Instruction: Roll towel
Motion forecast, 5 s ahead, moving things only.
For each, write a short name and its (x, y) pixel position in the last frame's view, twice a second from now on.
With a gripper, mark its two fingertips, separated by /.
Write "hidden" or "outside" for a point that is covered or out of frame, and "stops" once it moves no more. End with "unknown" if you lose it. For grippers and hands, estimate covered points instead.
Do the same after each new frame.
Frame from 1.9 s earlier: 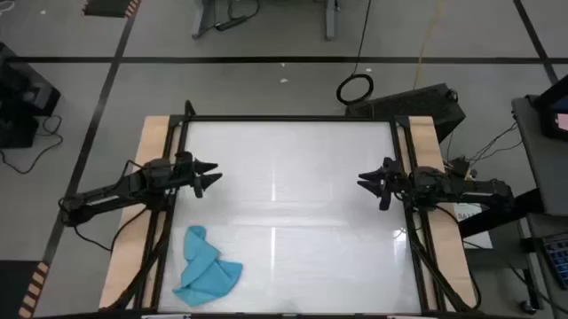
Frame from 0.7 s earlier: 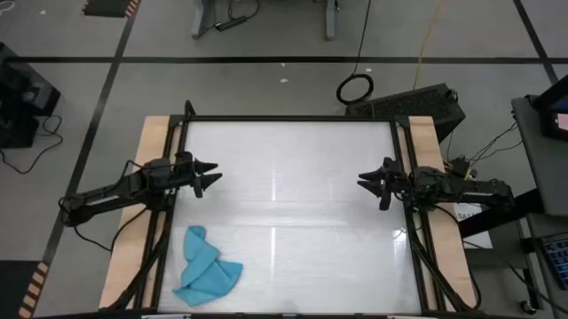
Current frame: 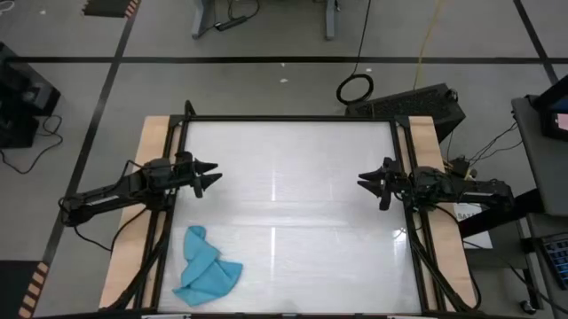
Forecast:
robot's right gripper: (357, 182)/(358, 177) (357, 182)/(358, 177) (357, 182)/(358, 177) (357, 182)/(358, 177) (357, 182)/(358, 177) (357, 180)/(358, 176) (357, 180)/(358, 176) (370, 175)/(367, 169) (323, 204)/(319, 190) (276, 237)/(270, 222) (251, 267)/(244, 253)

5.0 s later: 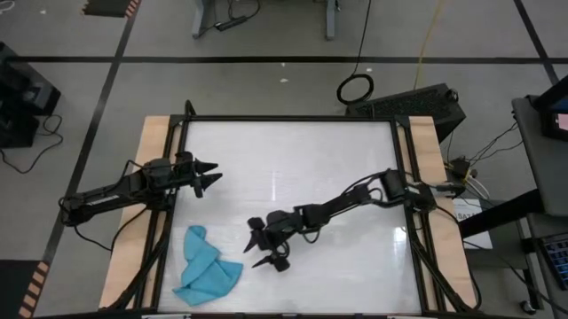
blue towel: (206, 269) (207, 269) (207, 269) (217, 266) (240, 256) (246, 254) (251, 251) stops
robot's left gripper: (219, 166)/(223, 175) (219, 166)/(223, 175) (219, 166)/(223, 175) (219, 166)/(223, 175) (219, 160)/(222, 169) (217, 153)/(220, 163) (228, 176)/(227, 187) (244, 201)/(241, 217) (240, 249)/(235, 266) (240, 271)/(237, 288) (245, 275)/(243, 285)
robot's right gripper: (251, 267)/(244, 253) (242, 279)/(234, 266) (242, 271)/(239, 268) (252, 259)/(252, 259) (280, 240)/(280, 240) (288, 236)/(288, 236) (292, 234)/(292, 234) (292, 229)/(292, 229) stops

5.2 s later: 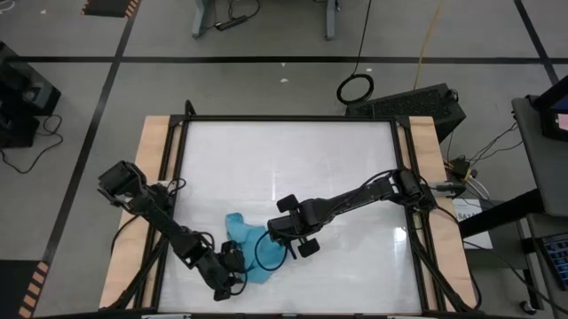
blue towel: (255, 249) (255, 249) (255, 248) (265, 237) (282, 233) (296, 260) (296, 200) (293, 205) (292, 228) (293, 237) (293, 239)
robot's left gripper: (244, 274)/(243, 284) (246, 278)/(245, 287) (245, 273)/(245, 277) (248, 257)/(248, 257) (250, 238)/(250, 238) (250, 225)/(250, 225) (258, 169)/(258, 169) (262, 227)/(262, 227) (264, 245)/(263, 247) (259, 261)/(257, 270) (265, 219)/(266, 233)
robot's right gripper: (292, 227)/(292, 227) (293, 227)/(293, 227) (294, 227)/(294, 227) (300, 215)/(300, 215) (326, 224)/(326, 224) (345, 231)/(345, 231) (345, 167)/(345, 167) (337, 238)/(337, 238) (338, 258)/(336, 253) (337, 243)/(334, 230) (314, 208)/(315, 198)

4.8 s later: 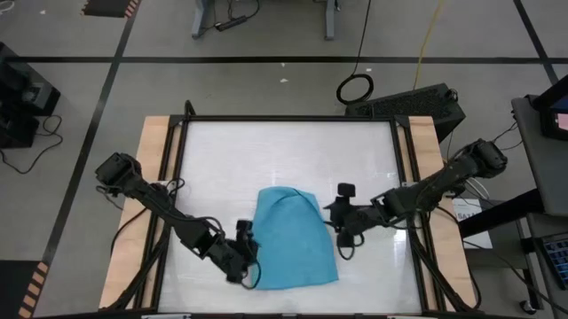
blue towel: (293, 239) (293, 239) (293, 238) (293, 234) (294, 230) stops
robot's left gripper: (263, 245)/(260, 260) (269, 206)/(270, 217) (271, 207)/(271, 217) (268, 208)/(269, 217) (267, 207)/(268, 216) (267, 206)/(268, 215) (268, 198)/(270, 207) (273, 198)/(273, 207) (275, 188)/(276, 197) (270, 240)/(267, 250) (260, 271)/(256, 281)
robot's right gripper: (323, 220)/(323, 208) (308, 201)/(311, 193) (303, 197)/(305, 191) (306, 190)/(307, 190) (325, 180)/(326, 178) (321, 193)/(325, 181) (322, 217)/(322, 208) (331, 226)/(331, 218) (332, 227)/(332, 219) (339, 262)/(334, 253) (343, 274)/(338, 265)

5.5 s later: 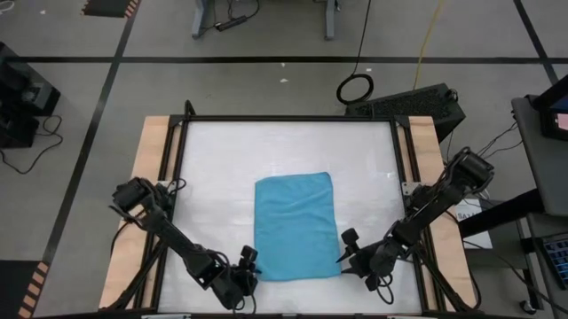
blue towel: (296, 228) (296, 228) (296, 228) (296, 228) (296, 227) (296, 226) (296, 226) (295, 223) (295, 211) (295, 200) (294, 197)
robot's left gripper: (261, 274)/(257, 283) (263, 271)/(260, 280) (263, 271)/(262, 274) (263, 272)/(263, 273) (263, 273)/(263, 273) (264, 274)/(264, 274) (263, 274)/(263, 274) (264, 271)/(263, 271) (269, 223)/(269, 223) (259, 181)/(260, 182) (261, 174)/(262, 177)
robot's right gripper: (341, 271)/(336, 262) (341, 277)/(336, 268) (344, 280)/(338, 269) (336, 281)/(332, 273) (336, 270)/(336, 270) (338, 272)/(335, 266) (340, 270)/(337, 265) (338, 267)/(338, 267) (331, 219)/(331, 219) (330, 182)/(330, 182) (327, 172)/(328, 169)

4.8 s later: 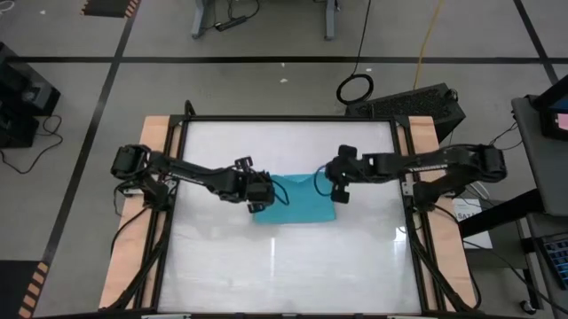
blue towel: (295, 198) (294, 196) (294, 196) (297, 198) (302, 205) (301, 206) (301, 206) (301, 208) (303, 210) stops
robot's left gripper: (259, 179)/(259, 179) (262, 169)/(266, 181) (273, 200)/(274, 214) (269, 204)/(270, 218) (273, 172)/(271, 184) (282, 186)/(281, 199) (299, 212)/(296, 226) (293, 217)/(290, 230) (294, 219)/(290, 233) (287, 244)/(281, 256) (284, 244)/(280, 254)
robot's right gripper: (328, 175)/(328, 175) (327, 171)/(329, 163) (323, 179)/(323, 171) (322, 204)/(321, 198) (316, 239)/(314, 232) (333, 242)/(328, 235) (338, 235)/(331, 227) (333, 231)/(332, 230) (332, 243)/(332, 243) stops

